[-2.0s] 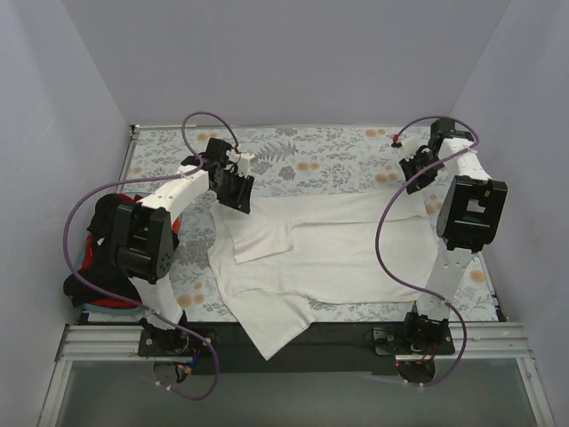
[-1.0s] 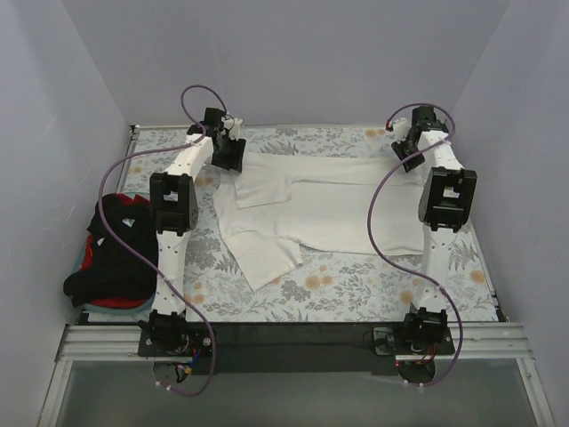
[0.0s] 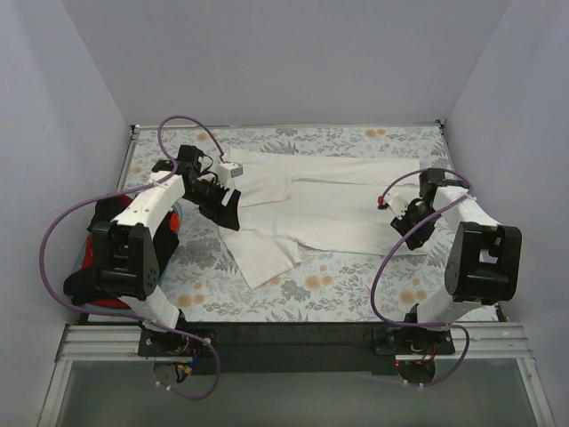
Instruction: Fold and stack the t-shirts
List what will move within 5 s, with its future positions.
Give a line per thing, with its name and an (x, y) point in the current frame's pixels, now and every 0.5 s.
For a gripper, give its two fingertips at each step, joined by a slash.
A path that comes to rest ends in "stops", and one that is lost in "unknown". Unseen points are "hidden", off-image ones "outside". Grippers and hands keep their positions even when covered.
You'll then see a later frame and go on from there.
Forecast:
white t-shirt: (315, 208) (315, 208) (315, 208) (315, 208) (315, 210) (318, 205) (322, 200) (325, 196) stops
robot's left gripper: (230, 228)/(246, 223) (229, 234)/(245, 230) (236, 260)/(250, 262) (241, 255)/(252, 260) (240, 263)/(240, 263) (240, 251)/(240, 251) (241, 219)/(241, 219) (249, 201)/(249, 201) (249, 198)/(249, 198) (251, 193)/(251, 193) (254, 190)/(254, 190)
robot's right gripper: (410, 248)/(414, 242) (411, 257)/(417, 248) (418, 248)/(418, 248) (418, 248)/(418, 248) (418, 248)/(418, 248) (428, 241)/(428, 241) (428, 210)/(428, 210) (423, 197)/(423, 197) stops

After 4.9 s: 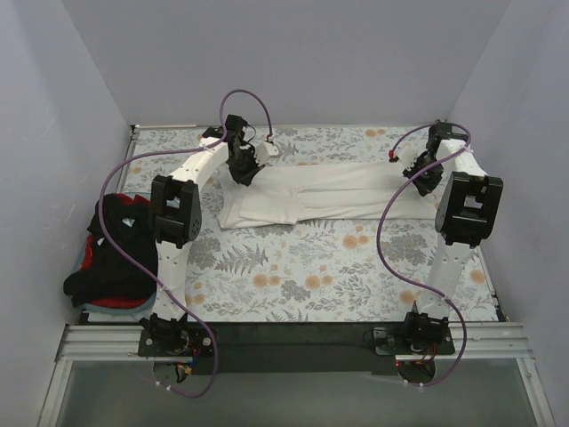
white t-shirt: (325, 193) (325, 192) (325, 191) (325, 191) (325, 191) (325, 191) (325, 191) (327, 192) (328, 201) (327, 210) (325, 213)
robot's left gripper: (253, 190)/(253, 190) (255, 187)/(255, 187) (252, 182)/(257, 185) (223, 209)/(237, 203) (229, 218)/(242, 212) (230, 220)/(243, 214) (232, 221)/(242, 216) (234, 218)/(234, 218) (228, 234)/(228, 234) (226, 227)/(226, 227) (222, 232)/(232, 227)
robot's right gripper: (422, 194)/(422, 194) (422, 194)/(422, 194) (420, 198)/(426, 191) (434, 205)/(446, 200) (426, 221)/(435, 219) (432, 210)/(446, 208) (428, 212)/(435, 211) (432, 212)/(432, 212) (441, 225)/(441, 225) (444, 226)/(444, 226) (438, 225)/(451, 219)

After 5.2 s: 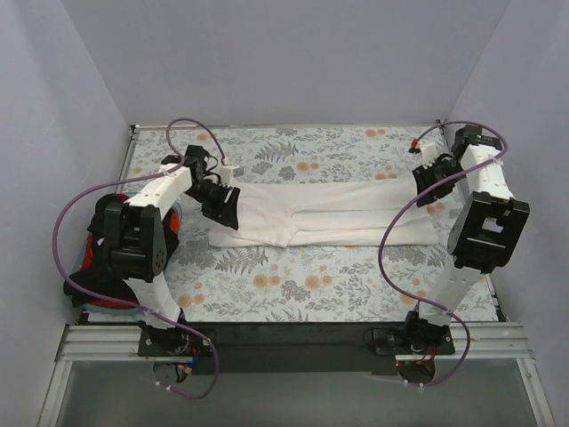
robot's left gripper: (234, 229)/(243, 224) (253, 241)/(264, 237) (245, 241)/(255, 235) (234, 240)/(244, 232) (235, 235)/(246, 227) (236, 234)/(246, 226) (236, 234)/(246, 226) (236, 234)/(246, 226) (244, 233)/(245, 232) stops
robot's right gripper: (418, 205)/(425, 200) (411, 212)/(414, 210) (368, 208)/(375, 203) (289, 242)/(298, 235) (276, 247)/(288, 245) (274, 250)/(285, 250) (281, 248)/(281, 248) (281, 239)/(281, 239) (280, 239)/(283, 239) (276, 237)/(284, 238) (272, 235)/(286, 239)

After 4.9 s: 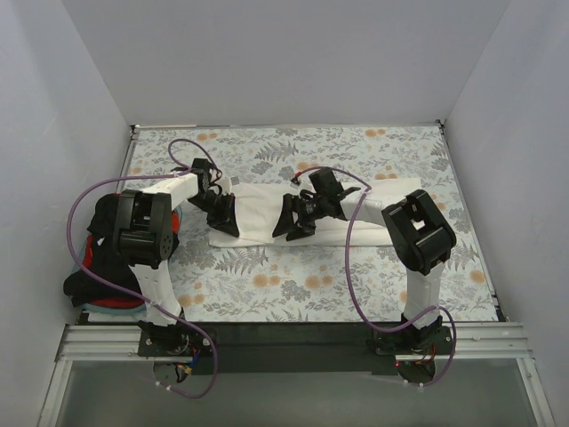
white t-shirt: (325, 213) (325, 213) (325, 213) (325, 213) (325, 213) (325, 213) (325, 213) (325, 213) (325, 213) (314, 212) (312, 212)
robot's left gripper: (245, 233)/(245, 233) (245, 234)/(245, 234) (247, 219)/(247, 219) (255, 186)/(255, 186) (254, 195)/(254, 195) (249, 210)/(249, 210) (242, 219)/(250, 212) (256, 223)/(262, 219) (253, 219)/(258, 217) (253, 164)/(263, 159) (254, 149)/(264, 141)
robot's right gripper: (272, 234)/(286, 238) (279, 240)/(280, 240) (282, 231)/(282, 231) (286, 199)/(286, 199) (288, 204)/(288, 204) (291, 216)/(291, 216) (299, 217)/(309, 217) (382, 186)/(389, 184) (406, 209)/(411, 206) (380, 221)/(382, 219) (369, 236)/(370, 235)

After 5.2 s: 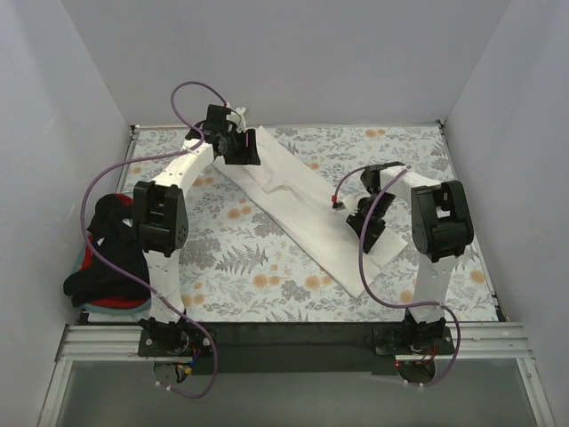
white t-shirt: (312, 212) (312, 224) (319, 224) (321, 223) (316, 228) (310, 235) (309, 234) (308, 214) (307, 208) stops
robot's left gripper: (255, 164)/(264, 156) (261, 185)/(268, 179) (288, 170)/(296, 164) (277, 152)/(287, 143) (268, 165)/(276, 157) (282, 184)/(287, 180) (285, 195)/(287, 193) (283, 177)/(285, 175) (268, 147)/(283, 133) (269, 228)/(282, 240) (272, 301)/(277, 314)
robot's right gripper: (365, 252)/(366, 251) (317, 295)/(317, 293) (325, 228)/(326, 225) (347, 269)/(348, 267) (309, 294)/(310, 292) (313, 195)/(314, 194) (321, 194)/(321, 194) (321, 176)/(322, 175) (322, 141)/(340, 124) (335, 226)/(340, 195) (337, 296)/(333, 282)

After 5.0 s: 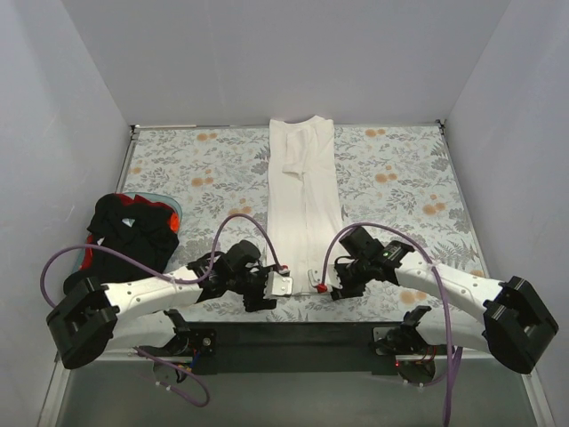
white t-shirt: (307, 208) (307, 208) (305, 212) (303, 210) (302, 200) (302, 190) (302, 185) stops
robot's left gripper: (272, 301)/(277, 314) (275, 296)/(279, 305) (280, 297)/(280, 297) (277, 304)/(277, 304) (280, 252)/(280, 252) (283, 205)/(283, 205) (280, 196)/(280, 196) (271, 189)/(275, 193) (270, 237)/(275, 245) (273, 243)/(277, 250) (277, 231)/(277, 231)
robot's right gripper: (337, 296)/(333, 282) (334, 293)/(330, 281) (328, 283)/(328, 283) (329, 291)/(329, 291) (327, 245)/(327, 245) (322, 200)/(322, 200) (320, 189)/(320, 189) (322, 182)/(323, 166) (330, 243)/(328, 227) (330, 244)/(328, 234) (329, 224)/(329, 224)

